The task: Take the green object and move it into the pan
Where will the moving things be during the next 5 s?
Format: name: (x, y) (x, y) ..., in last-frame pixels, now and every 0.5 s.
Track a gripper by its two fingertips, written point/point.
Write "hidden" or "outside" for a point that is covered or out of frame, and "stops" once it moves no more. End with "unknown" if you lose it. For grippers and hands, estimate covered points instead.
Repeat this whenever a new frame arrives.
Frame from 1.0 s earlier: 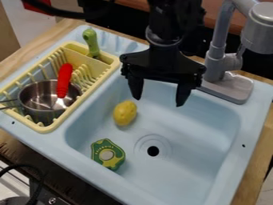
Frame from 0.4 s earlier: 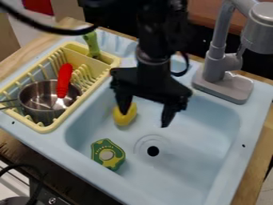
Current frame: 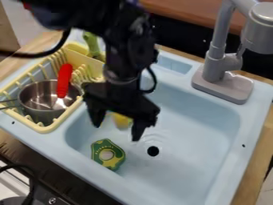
green and yellow flat toy: (108, 155) (111, 158) (116, 163) (115, 162) (113, 156) (119, 105) (114, 74) (90, 76) (67, 78) (47, 82) (43, 89)
black robot gripper: (97, 127)/(135, 141) (94, 146)/(131, 160) (99, 162)/(134, 176) (106, 160)/(128, 167) (106, 151)/(125, 157) (111, 101)/(131, 106) (105, 71)/(125, 76) (84, 73)/(102, 78) (63, 75)/(79, 80) (46, 77)/(61, 82) (46, 80)/(60, 86)

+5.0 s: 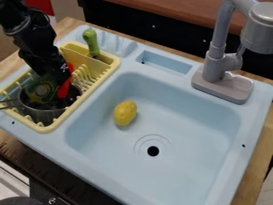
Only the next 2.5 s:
black robot gripper: (46, 80)/(60, 86) (39, 78)/(60, 85) (49, 76)/(74, 84) (69, 87)/(98, 96) (92, 95)/(125, 104) (111, 101)/(146, 110)

